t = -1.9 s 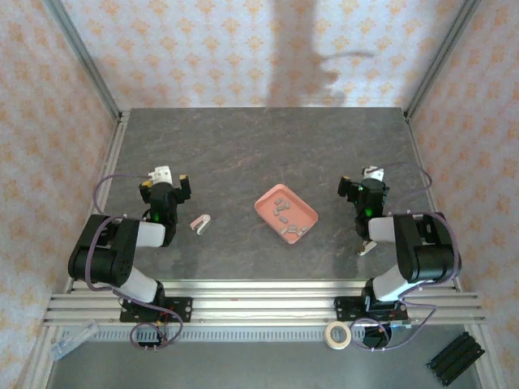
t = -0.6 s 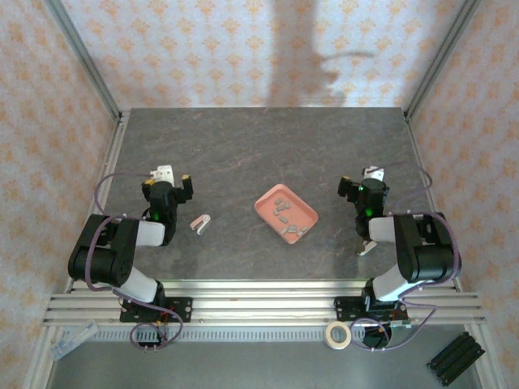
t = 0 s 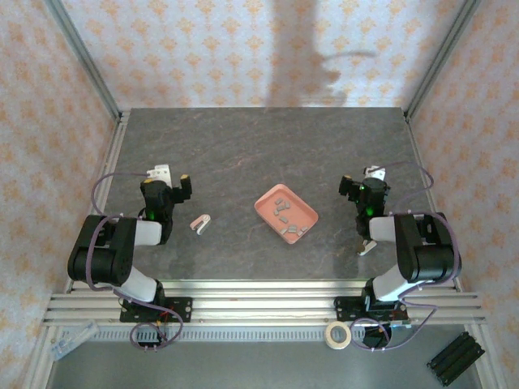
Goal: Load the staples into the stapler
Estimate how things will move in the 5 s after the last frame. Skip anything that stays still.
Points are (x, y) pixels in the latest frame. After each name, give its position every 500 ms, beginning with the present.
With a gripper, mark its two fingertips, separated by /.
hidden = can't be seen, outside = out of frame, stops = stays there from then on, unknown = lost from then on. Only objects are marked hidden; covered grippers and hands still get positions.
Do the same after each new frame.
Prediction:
robot's left gripper: (154, 179)/(182, 177) (150, 154)/(179, 149) (181, 179)/(206, 177) (188, 185)/(212, 182) (187, 186)/(212, 183) (185, 187)/(210, 184) (186, 192)/(210, 189) (187, 193)/(211, 190) (190, 194)/(213, 191) stops
robot's right gripper: (350, 178)/(377, 184) (357, 146)/(386, 155) (357, 204)/(383, 221) (357, 228)/(381, 243) (357, 236)/(372, 246) (355, 234)/(362, 238) (353, 228)/(367, 235) (355, 235)/(365, 239) (349, 229)/(363, 236) (353, 231)/(370, 242) (349, 234)/(366, 243)

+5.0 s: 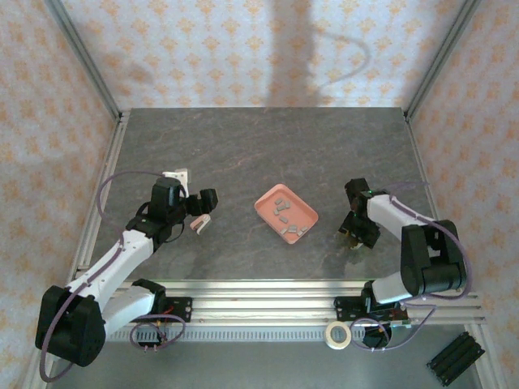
olive and white stapler: (357, 241) hidden hidden (279, 211) (276, 211) (274, 209) (273, 207) (271, 205) (271, 201) (271, 199) (270, 206)
robot's left gripper: (190, 196)/(213, 193) (194, 196)/(215, 194) (235, 214)/(249, 218) (264, 217)/(275, 224) (269, 213)/(280, 220) (266, 206)/(277, 213) (267, 208)/(277, 214) (271, 206)/(274, 209) (271, 201)/(273, 204) (267, 202)/(268, 207) (269, 211)/(270, 216)
robot's right gripper: (349, 234)/(366, 243) (352, 232)/(362, 237) (314, 202)/(322, 206) (279, 199)/(286, 201) (273, 195)/(280, 198) (272, 201)/(278, 204) (271, 200)/(276, 204) (270, 196)/(280, 201) (280, 184)/(294, 183) (284, 203)/(295, 187) (272, 218)/(273, 204)

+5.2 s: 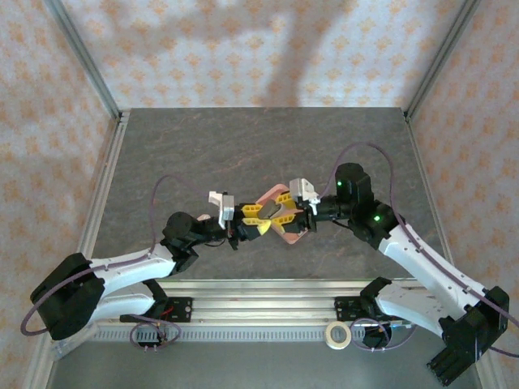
olive and white stapler: (269, 209) (271, 215) (271, 209) (268, 213) (267, 214) (267, 216) (267, 217) (267, 215) (265, 215) (264, 218) (263, 223)
robot's left gripper: (269, 213)/(270, 219) (270, 215)/(271, 225) (257, 201)/(267, 215) (253, 206)/(265, 218) (249, 203)/(259, 212) (239, 199)/(253, 206) (254, 201)/(266, 209) (255, 202)/(266, 209) (250, 200)/(261, 206) (241, 201)/(252, 206) (238, 203)/(252, 209)

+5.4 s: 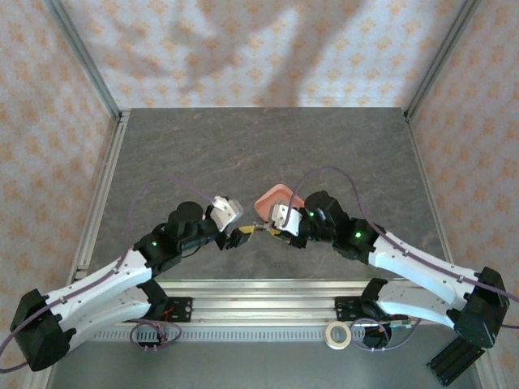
olive and white stapler: (262, 226) (261, 233) (262, 235) (262, 235) hidden hidden (241, 193) stops
robot's left gripper: (241, 208)/(252, 226) (253, 220)/(256, 241) (260, 230)/(261, 247) (262, 236)/(262, 243) (245, 211)/(250, 216) (236, 193)/(241, 194) (239, 189)/(244, 189) (235, 192)/(245, 192) (225, 182)/(246, 180) (190, 194)/(219, 189) (173, 206)/(201, 198)
robot's right gripper: (274, 227)/(275, 222) (267, 235)/(267, 230) (265, 237)/(265, 232) (265, 238)/(265, 233) (267, 216)/(278, 203) (272, 205)/(287, 201) (274, 204)/(289, 202) (275, 205)/(291, 203) (271, 202)/(290, 200) (244, 222)/(263, 218) (237, 230)/(257, 226)

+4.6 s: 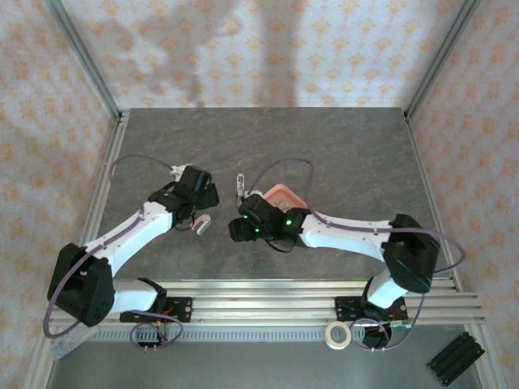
pink and white stapler: (200, 224) (200, 224) (200, 224) hidden hidden hidden (218, 222) (218, 222) (219, 224) (229, 223) (241, 215)
pink tray of staples: (286, 214) (291, 211) (305, 200) (312, 195) stops
robot's left gripper: (180, 199)/(209, 192) (174, 208)/(202, 200) (176, 211)/(204, 202) (181, 225)/(207, 216) (190, 229)/(213, 221) (201, 225)/(222, 217) (191, 213)/(213, 203) (172, 221)/(193, 207) (172, 222)/(192, 207) (189, 217)/(202, 205) (221, 213)/(231, 210)
robot's right gripper: (235, 228)/(254, 223) (240, 227)/(261, 223) (275, 216)/(296, 217) (272, 203)/(293, 204) (266, 207)/(286, 207) (258, 210)/(279, 208) (241, 212)/(260, 202) (221, 234)/(228, 212) (221, 231)/(223, 221) (236, 227)/(238, 220) (246, 220)/(248, 212)

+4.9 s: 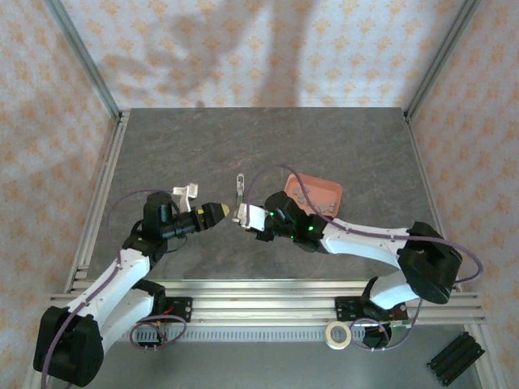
pink and white stapler: (241, 216) (242, 214) (242, 213) (243, 214) (243, 217) (244, 220) (242, 224) (248, 224) (250, 225) stops
robot's left gripper: (217, 213)/(228, 209) (231, 213)/(239, 213) (243, 212)/(247, 212) (240, 208)/(243, 210) (243, 215)/(246, 220) (244, 219)/(246, 225) (245, 223)/(247, 229) (239, 214)/(245, 227) (240, 218)/(245, 228) (242, 223)/(245, 230) (245, 227)/(245, 231)
robot's right gripper: (246, 221)/(248, 214) (245, 217)/(247, 209) (245, 217)/(247, 209) (247, 221)/(253, 204) (260, 228)/(266, 210) (251, 233)/(253, 216) (250, 229)/(250, 227) (254, 228)/(254, 225) (257, 230)/(257, 227) (255, 231)/(255, 228) (253, 236)/(252, 229)

